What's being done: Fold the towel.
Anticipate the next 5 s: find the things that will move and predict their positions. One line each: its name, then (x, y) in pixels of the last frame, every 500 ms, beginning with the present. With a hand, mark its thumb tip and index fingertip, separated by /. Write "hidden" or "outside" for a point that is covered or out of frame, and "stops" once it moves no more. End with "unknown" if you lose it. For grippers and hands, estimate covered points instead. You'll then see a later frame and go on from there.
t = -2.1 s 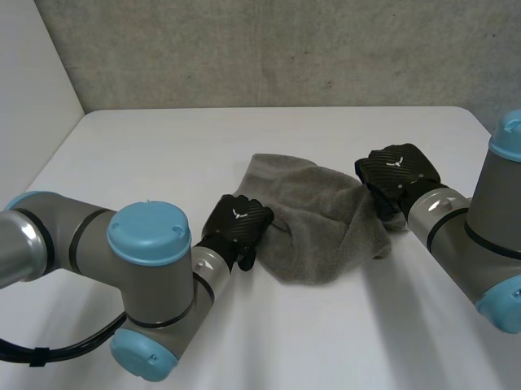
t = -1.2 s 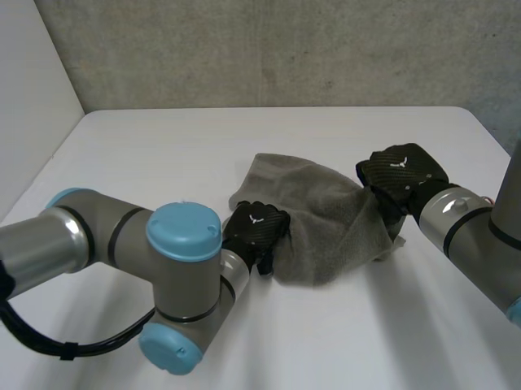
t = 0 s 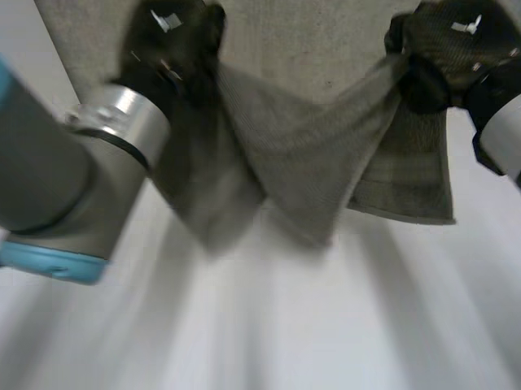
grey towel: (301, 154) (272, 193) (244, 231) (236, 220) (242, 178) (248, 135) (258, 144) (269, 181) (269, 189) (271, 192) (278, 199)
left robot hand: (205, 89)/(219, 24) (184, 151)/(204, 85) (163, 213)/(189, 146) (153, 201)/(178, 143) (151, 142)/(169, 97) (149, 82)/(160, 51) (155, 120)/(168, 86) (161, 200)/(177, 156) (143, 194)/(154, 151) (144, 194)/(155, 152) (154, 191)/(166, 154)
right robot hand: (411, 99)/(392, 45) (375, 153)/(355, 104) (339, 207)/(319, 163) (330, 198)/(310, 155) (339, 145)/(321, 102) (348, 93)/(331, 50) (350, 138)/(331, 99) (355, 228)/(333, 192) (382, 231)/(365, 188) (389, 224)/(378, 193) (394, 211)/(382, 182)

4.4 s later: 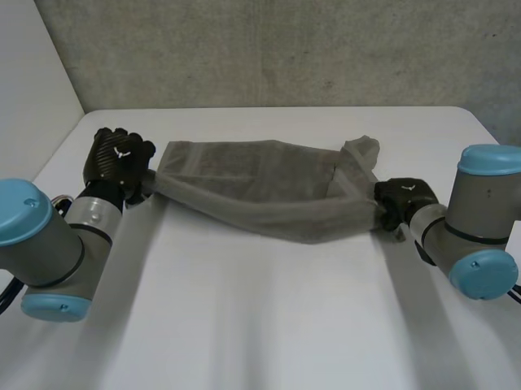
grey towel: (269, 190) (277, 197) (284, 204) (291, 211) (294, 215) (295, 216) (297, 214) (361, 230) (305, 230) (307, 229) (300, 229)
left robot hand: (142, 194)/(152, 151) (152, 192)/(164, 154) (162, 189)/(175, 156) (173, 187)/(186, 158) (147, 201)/(168, 135) (143, 221)/(164, 148) (144, 227)/(164, 154) (140, 218)/(159, 138) (149, 220)/(169, 141) (180, 231)/(205, 151) (198, 232)/(225, 151)
right robot hand: (388, 227)/(378, 195) (393, 214)/(381, 184) (398, 201)/(385, 174) (403, 188)/(388, 163) (432, 204)/(405, 146) (445, 251)/(422, 203) (457, 245)/(440, 219) (519, 180)/(510, 142) (234, 248)/(217, 221) (322, 245)/(306, 212) (358, 250)/(341, 216)

